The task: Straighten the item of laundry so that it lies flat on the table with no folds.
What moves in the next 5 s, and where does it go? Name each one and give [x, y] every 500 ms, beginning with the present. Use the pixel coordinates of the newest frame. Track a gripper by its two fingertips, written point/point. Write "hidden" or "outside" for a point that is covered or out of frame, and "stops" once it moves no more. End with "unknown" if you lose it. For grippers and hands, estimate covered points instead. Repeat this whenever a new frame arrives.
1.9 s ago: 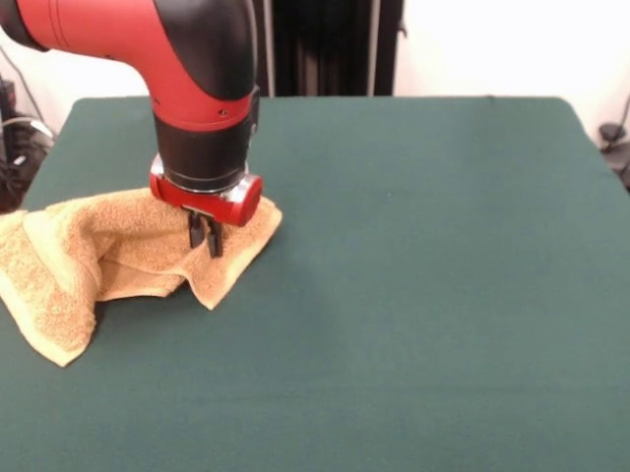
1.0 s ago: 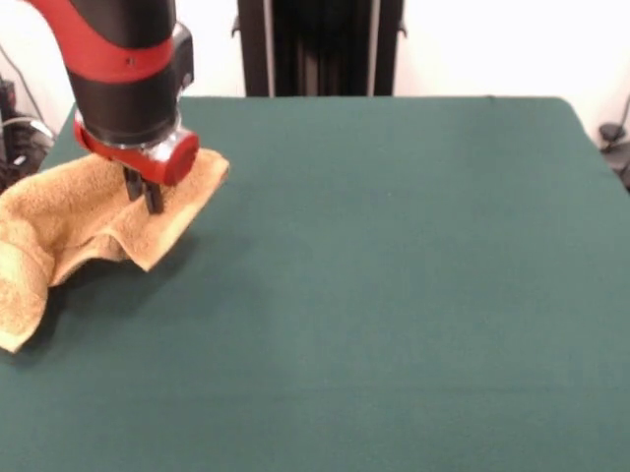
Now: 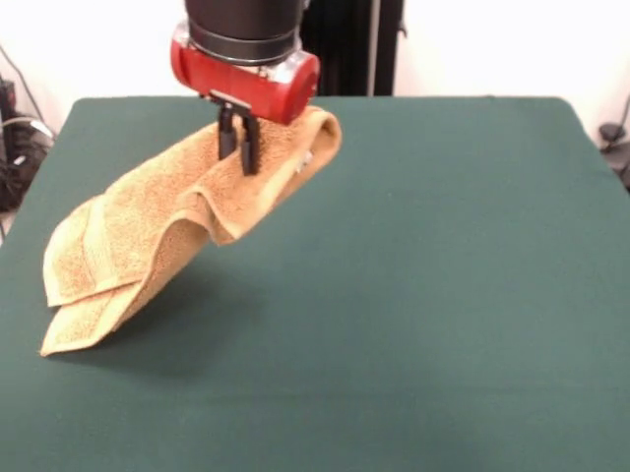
orange towel: [177, 218] [186, 242] [205, 283] [222, 303] [222, 304] [213, 312] [213, 311] [214, 311] [214, 311] [212, 317] [212, 324]
gripper: [250, 173]/[249, 173] [256, 212]/[255, 211] [239, 243]/[210, 223] [220, 262]/[194, 241] [182, 319]/[160, 296] [183, 320]/[159, 297] [188, 304]/[163, 282] [204, 271]/[178, 250] [202, 283]/[176, 262] [197, 303]/[171, 281] [200, 311]/[172, 287]

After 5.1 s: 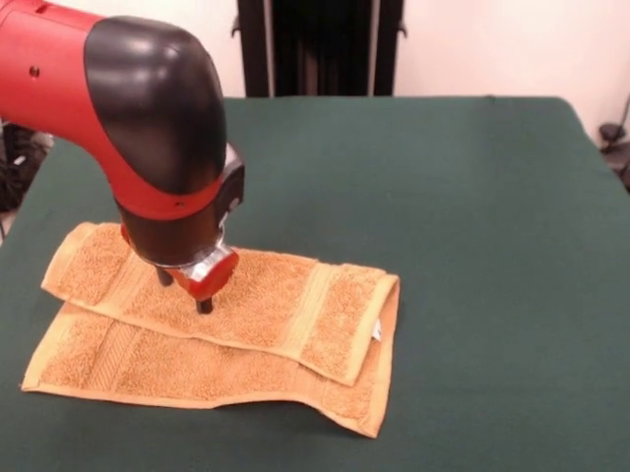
orange towel: [213, 325] [222, 333] [225, 336] [225, 336] [225, 337] [225, 339] [225, 341] [225, 342] [225, 340] [220, 339] [157, 330]
gripper: [198, 309]/[171, 285] [227, 314]/[197, 290] [308, 289]/[273, 266] [315, 288]/[279, 265] [280, 334]/[248, 311] [284, 355]/[251, 332] [273, 350]/[268, 347] [271, 350]/[271, 350] [268, 336]/[268, 336] [171, 259]/[171, 259] [105, 201]/[105, 201]

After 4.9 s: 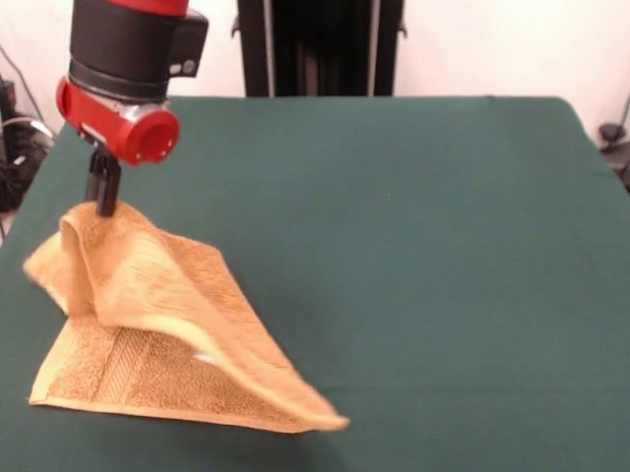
orange towel: [156, 330] [162, 329] [165, 327] [163, 320] [165, 313] [171, 307] [177, 298] [184, 303] stops
gripper: [100, 207]/[100, 207] [150, 201]/[150, 201] [209, 219]/[209, 219] [224, 218]/[224, 218] [236, 207]/[236, 207] [235, 178]/[235, 178] [244, 155]/[244, 155] [256, 157]/[256, 157] [264, 160]/[264, 160] [253, 162]/[253, 162] [218, 201]/[218, 201]

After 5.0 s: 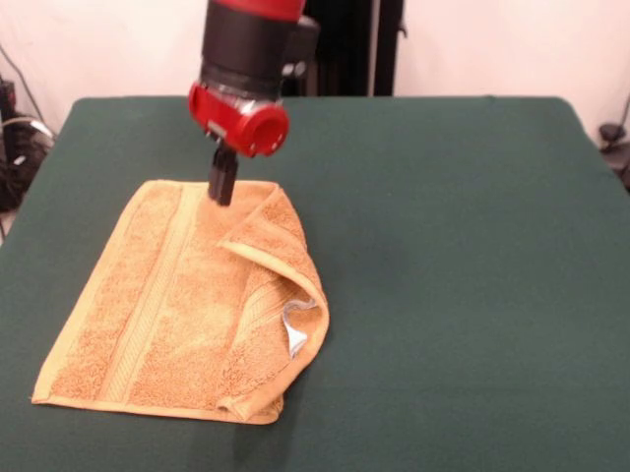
orange towel: [186, 304] [186, 304] [184, 307] [185, 307] [187, 307] [192, 308] [194, 309] [197, 309] [235, 310] [283, 314] [295, 317]
gripper: [218, 201]/[218, 201] [192, 264]/[185, 257] [191, 276]/[170, 256] [193, 275]/[170, 255] [214, 274]/[189, 255] [245, 281]/[219, 262] [245, 283]/[219, 263] [252, 284]/[227, 264] [314, 291]/[286, 272] [371, 291]/[341, 272] [372, 281]/[342, 262]

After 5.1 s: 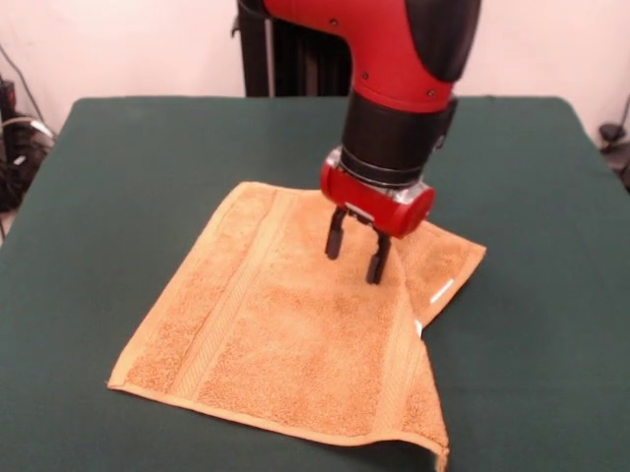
gripper: [366, 279]/[337, 260] [219, 273]/[198, 253] [113, 268]/[98, 248] [114, 269]/[95, 249] [125, 266]/[105, 246] [119, 256]/[98, 236] [113, 256]/[92, 236] [126, 265]/[105, 245] [142, 274]/[121, 254] [145, 277]/[123, 257] [156, 280]/[133, 261]

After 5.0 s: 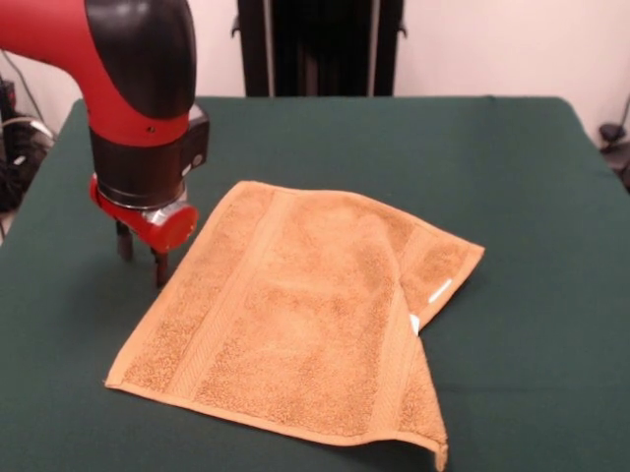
gripper: [156, 280]/[133, 261] [187, 289]/[162, 269] [205, 296]/[179, 277] [201, 295]/[175, 276] [170, 268]/[146, 247] [131, 224]/[107, 202] [128, 219]/[103, 196] [155, 223]/[127, 200] [178, 229]/[149, 206] [209, 249]/[178, 227] [226, 293]/[196, 273]

